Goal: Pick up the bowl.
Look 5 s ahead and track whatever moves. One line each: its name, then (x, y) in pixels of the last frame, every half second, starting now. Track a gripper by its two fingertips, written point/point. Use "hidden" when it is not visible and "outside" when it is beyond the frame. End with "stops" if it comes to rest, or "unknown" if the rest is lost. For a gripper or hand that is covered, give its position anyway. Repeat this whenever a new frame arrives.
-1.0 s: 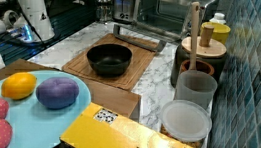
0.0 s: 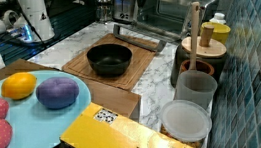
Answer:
black bowl: (109, 59) (109, 59) (109, 59) (109, 59) (109, 59) (109, 59) (109, 59) (109, 59) (109, 59) (109, 55) (110, 48)
black robot gripper: outside (102, 21)/(117, 22) (90, 29)/(105, 29) (78, 39)/(93, 39) (78, 48)/(92, 48) (80, 54)/(92, 53) (83, 61)/(92, 59) (85, 67)/(93, 64) (86, 67)/(91, 65) (87, 60)/(91, 58) (86, 48)/(91, 47)

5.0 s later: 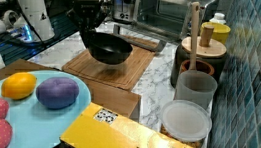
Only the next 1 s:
black bowl: (110, 48) (120, 32) (130, 15)
black robot gripper: (86, 48)/(91, 47) (97, 31)/(101, 29) (109, 13)/(112, 12)

